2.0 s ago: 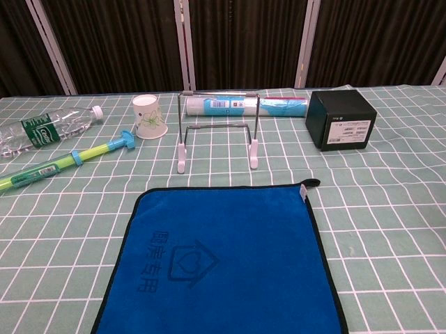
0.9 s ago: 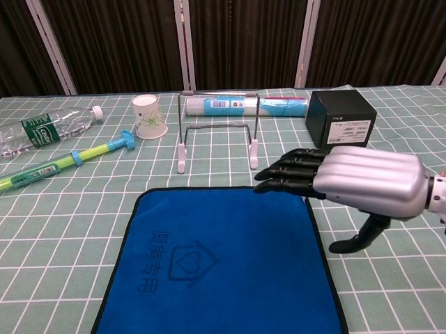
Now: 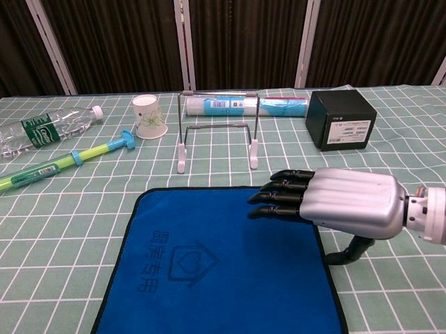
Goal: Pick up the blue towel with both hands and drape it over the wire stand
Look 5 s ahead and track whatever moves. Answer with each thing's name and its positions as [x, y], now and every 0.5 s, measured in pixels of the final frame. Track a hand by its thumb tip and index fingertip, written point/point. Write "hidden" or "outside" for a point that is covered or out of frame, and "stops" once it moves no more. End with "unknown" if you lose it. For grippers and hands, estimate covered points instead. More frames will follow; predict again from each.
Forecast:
left robot hand: outside outside outside outside outside outside outside [48, 219]/[97, 174] [114, 260]/[158, 224] [109, 260]/[152, 227] [127, 261]/[165, 235]
right robot hand: [325, 260]/[248, 216] [311, 261]/[235, 216] [311, 257]/[235, 213] [323, 255]/[248, 215] [308, 254]/[246, 222] [297, 250]/[265, 237] [291, 246]/[280, 244] [289, 241]/[280, 240] [290, 237]/[282, 236] [293, 237]/[284, 235] [291, 240]/[282, 239]

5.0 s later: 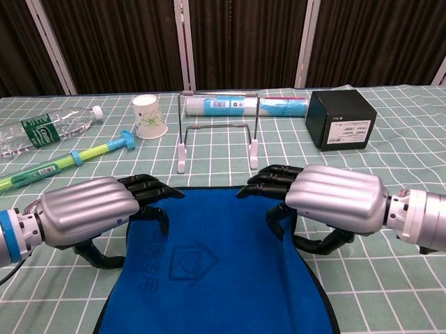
blue towel: [217, 262] [218, 262] [221, 261] [220, 230] [212, 152] [200, 78] [198, 65] [200, 81] [201, 99] [203, 116] [206, 122]
left robot hand: [127, 261]/[165, 235] [133, 261]/[170, 237] [140, 252]/[166, 243] [144, 203]/[163, 199] [143, 105]/[166, 92] [140, 24]/[161, 12] [132, 10]/[153, 3] [132, 33]/[150, 21] [131, 63]/[146, 49] [135, 86]/[150, 71] [132, 98]/[148, 85]
right robot hand: [291, 240]/[282, 239] [292, 241]/[284, 241] [295, 238]/[287, 238] [291, 193]/[281, 190] [275, 97]/[260, 87] [252, 23]/[235, 9] [248, 21]/[233, 4] [254, 38]/[239, 25] [263, 61]/[248, 48] [268, 79]/[252, 66] [276, 87]/[262, 75]

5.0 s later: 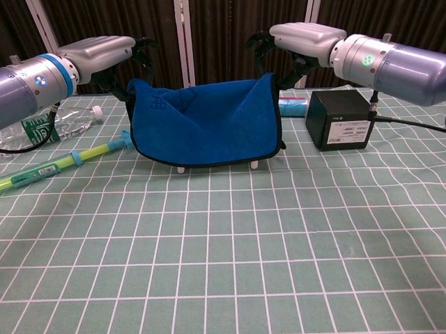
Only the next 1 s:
blue towel: [206, 122] [203, 129] [203, 132]
left robot hand: [132, 98]/[148, 85] [128, 112]/[147, 99] [84, 115]/[103, 56]
right robot hand: [276, 87]/[262, 75] [280, 110]/[251, 68] [321, 109]/[289, 50]

